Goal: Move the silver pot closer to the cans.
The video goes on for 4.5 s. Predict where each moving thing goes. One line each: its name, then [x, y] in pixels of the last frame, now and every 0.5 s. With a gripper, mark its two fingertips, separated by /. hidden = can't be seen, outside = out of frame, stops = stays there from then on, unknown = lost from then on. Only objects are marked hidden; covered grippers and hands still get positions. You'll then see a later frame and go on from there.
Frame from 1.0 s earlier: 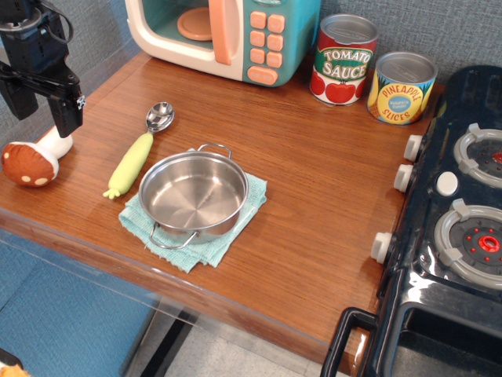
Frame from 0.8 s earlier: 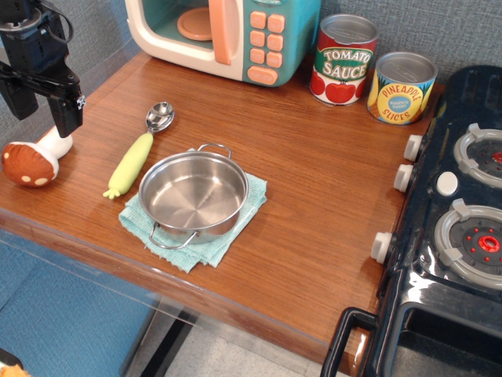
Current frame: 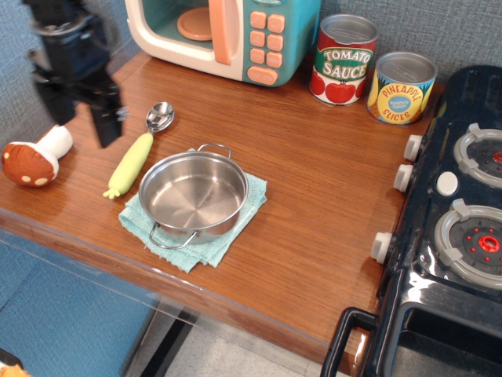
silver pot: [194, 197] [194, 197] [194, 197] [207, 195] [212, 192] [260, 156] [315, 132] [318, 133] [315, 145] [315, 145]
black gripper: [64, 122]/[108, 144] [118, 143]/[158, 164] [155, 168]/[185, 187] [162, 173]/[176, 182] [164, 167]/[175, 173] [215, 129]/[225, 135] [271, 108]/[280, 114] [270, 112]/[284, 120] [253, 119]/[289, 137] [233, 110]/[282, 131]

